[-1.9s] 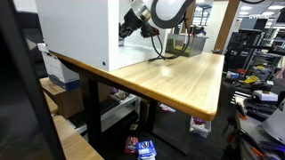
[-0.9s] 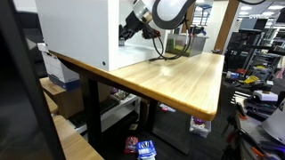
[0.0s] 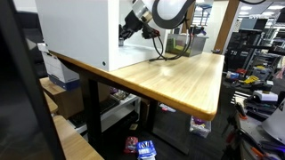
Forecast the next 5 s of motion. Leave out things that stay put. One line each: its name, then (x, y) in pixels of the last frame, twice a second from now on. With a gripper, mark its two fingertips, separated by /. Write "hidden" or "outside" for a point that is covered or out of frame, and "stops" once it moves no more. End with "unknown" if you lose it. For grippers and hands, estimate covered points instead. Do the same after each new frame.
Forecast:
blue tin can: (116, 41) (121, 42) (127, 43) (127, 43) (128, 44) (129, 45) (135, 46) (144, 46) (153, 45) (160, 41) (166, 35)
gripper: (119, 43)/(110, 44) (124, 43)/(117, 45) (130, 44)/(123, 46) (131, 45)/(124, 47) (129, 45)/(123, 48) (132, 46)/(126, 49) (137, 47)/(132, 50) (146, 47)/(142, 50) (154, 45)/(152, 49) (162, 42)/(161, 45) (168, 36)/(168, 39)

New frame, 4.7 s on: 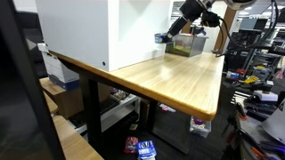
blue tin can: (163, 38) (169, 32) (176, 25) (185, 18) (192, 12) (197, 14) (200, 21) (196, 32) (192, 36) (188, 39) hidden
gripper: (165, 39)/(164, 42) (171, 33)/(171, 36) (176, 27)/(177, 28) (186, 20)/(187, 20) (193, 14)/(192, 14) (200, 17)/(196, 17) (203, 23)/(196, 24) (202, 33)/(194, 34) (199, 34)/(191, 35) (195, 36)/(187, 38) (193, 36)/(184, 38)

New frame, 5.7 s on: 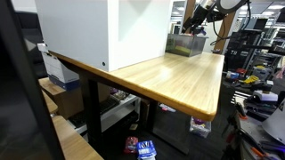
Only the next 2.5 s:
gripper: (192, 31)/(183, 33) (192, 17)/(183, 18) (194, 7)/(186, 9) (198, 3)/(190, 3) stops

